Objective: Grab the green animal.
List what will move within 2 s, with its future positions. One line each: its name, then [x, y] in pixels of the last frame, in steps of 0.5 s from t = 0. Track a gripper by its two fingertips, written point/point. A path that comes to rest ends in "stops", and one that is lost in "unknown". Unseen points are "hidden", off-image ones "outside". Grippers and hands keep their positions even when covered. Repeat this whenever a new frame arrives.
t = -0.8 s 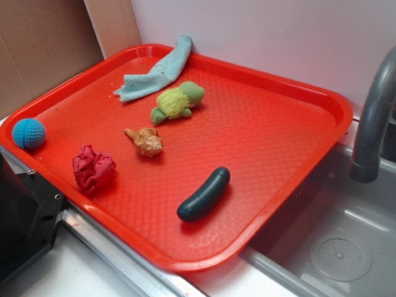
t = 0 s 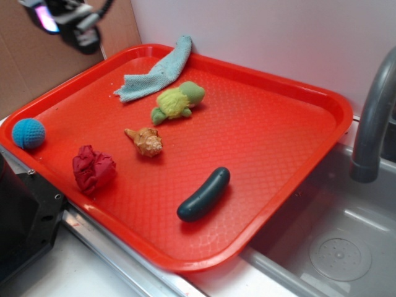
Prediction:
green plush turtle: [178, 102] [178, 102] [178, 102] [161, 89] [120, 41]
robot's right gripper: [70, 34]/[98, 48] [146, 73]/[175, 85] [168, 96]/[197, 110] [182, 106]/[205, 119] [123, 49]/[146, 58]

